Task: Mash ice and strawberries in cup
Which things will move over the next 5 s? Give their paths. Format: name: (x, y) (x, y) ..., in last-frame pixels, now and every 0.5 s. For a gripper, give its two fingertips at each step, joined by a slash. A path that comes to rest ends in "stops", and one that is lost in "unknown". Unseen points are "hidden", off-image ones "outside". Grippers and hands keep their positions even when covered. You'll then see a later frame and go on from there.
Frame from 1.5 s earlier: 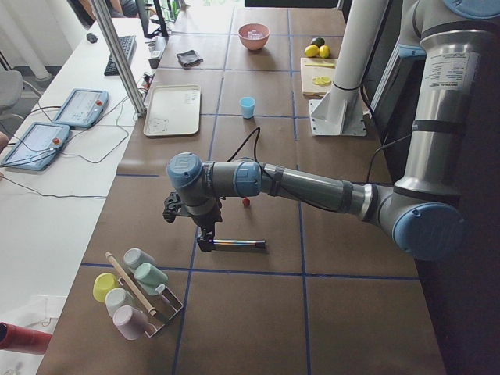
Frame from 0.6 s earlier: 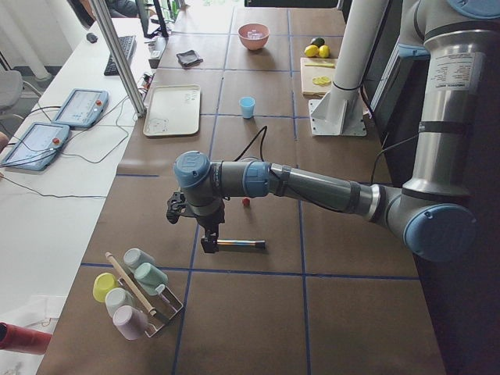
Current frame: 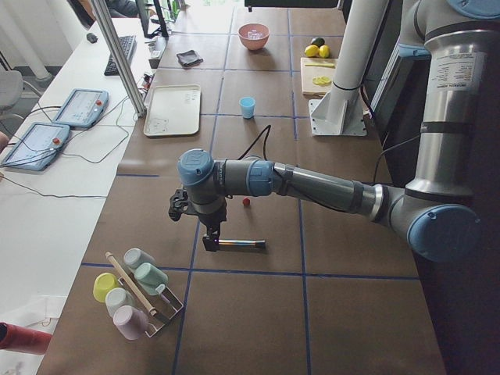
clear ice cube: (258, 36) (258, 36) (258, 36) (258, 36) (258, 36) (258, 37) (257, 41) (256, 46) (256, 63) (256, 85) (255, 97)
robot's right gripper: (251, 14)/(252, 9) (252, 27)/(256, 22) (254, 34)/(258, 28) (257, 39)/(260, 33) (258, 40)/(260, 36) (257, 38)/(258, 36) (255, 31)/(256, 30) (253, 41)/(254, 40) (259, 73)/(261, 72) (259, 95)/(260, 94) (253, 100)/(255, 99)

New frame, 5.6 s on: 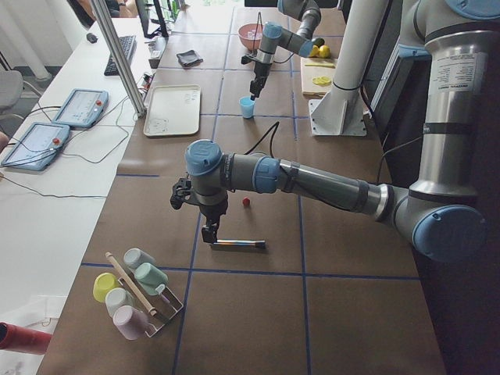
clear ice cube: (256, 35) hidden hidden (256, 35) (256, 35) (256, 35) (256, 35) (256, 35) (256, 35) (252, 36) (249, 51)
robot's right gripper: (253, 102)/(256, 99) (245, 90)/(253, 86) (242, 57)/(246, 52) (247, 35)/(247, 28) (252, 32)/(249, 25) (254, 34)/(251, 27) (255, 38)/(252, 31) (257, 39)/(255, 34) (256, 37)/(255, 36) (254, 36)/(254, 35) (247, 50)/(248, 49)

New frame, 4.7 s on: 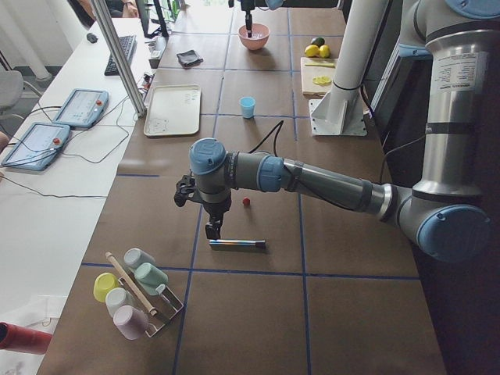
clear ice cube: (250, 37) (249, 63) (242, 88) (241, 96) (243, 99) (244, 101) hidden hidden hidden hidden hidden
robot's right gripper: (250, 39)/(250, 39) (248, 66)/(249, 65) (242, 93)/(244, 92) (239, 99)/(241, 98) (243, 102)/(245, 101) (244, 104)/(248, 101) (245, 85)/(252, 80) (237, 41)/(242, 38) (240, 19)/(242, 15) (242, 9)/(242, 3) (243, 8)/(242, 2)

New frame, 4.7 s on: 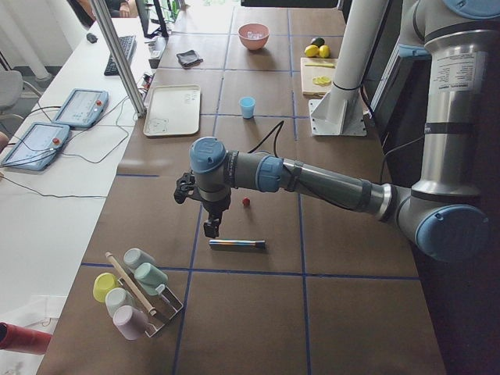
clear ice cube: (252, 36) (252, 36) (252, 36) (252, 36) (252, 36) (252, 36) (252, 36) (251, 34) (250, 34) (252, 46) (253, 62)
robot's right gripper: (242, 8)/(242, 2) (243, 9)/(243, 2) (246, 17)/(245, 10) (251, 26)/(250, 20) (252, 30)/(252, 24) (252, 36)/(251, 29) (253, 39)/(252, 32) (252, 38)/(252, 35) (249, 34)/(249, 32) (251, 40)/(252, 39) (257, 72)/(259, 71)

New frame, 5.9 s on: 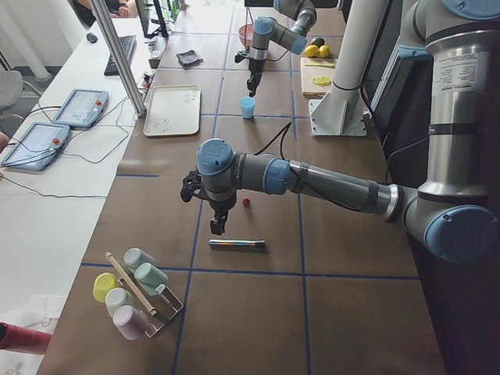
robot's left gripper: (222, 231)/(231, 206) (222, 231)/(231, 206) (224, 227)/(232, 203) (226, 214)/(233, 191) (231, 211)/(235, 189) (243, 204)/(244, 185) (243, 206)/(244, 188) (245, 208)/(246, 190) (246, 207)/(247, 190) (246, 207)/(248, 192) (247, 204)/(248, 196)
robot's right gripper: (251, 98)/(253, 97) (250, 101)/(254, 97) (244, 95)/(251, 88) (235, 66)/(242, 60) (229, 44)/(235, 38) (232, 36)/(235, 29) stops

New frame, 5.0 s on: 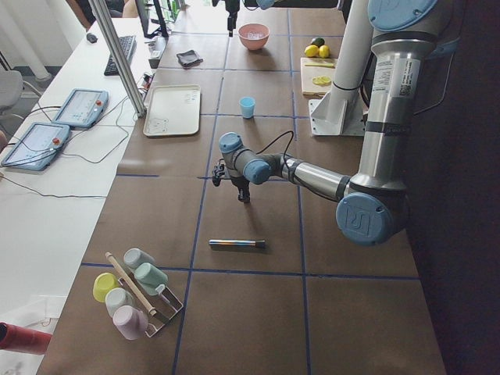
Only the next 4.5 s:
red strawberry: (246, 199) (245, 167) (243, 135) (242, 110) hidden hidden hidden hidden hidden hidden
robot's left gripper: (247, 203)/(248, 196) (244, 194)/(245, 188) (236, 146)/(236, 140) (244, 110)/(243, 104) (246, 103)/(246, 98) (246, 101)/(246, 95) (238, 110)/(237, 97) (208, 145)/(211, 130) (186, 215)/(192, 197) (198, 249)/(200, 230)
robot's right gripper: (231, 39)/(234, 31) (231, 39)/(234, 31) (231, 36)/(234, 29) (230, 32)/(232, 25) (230, 31)/(232, 24) (230, 31)/(232, 24) (229, 30)/(232, 23) (228, 20)/(230, 13) (232, 14)/(233, 7) (234, 13)/(234, 7)

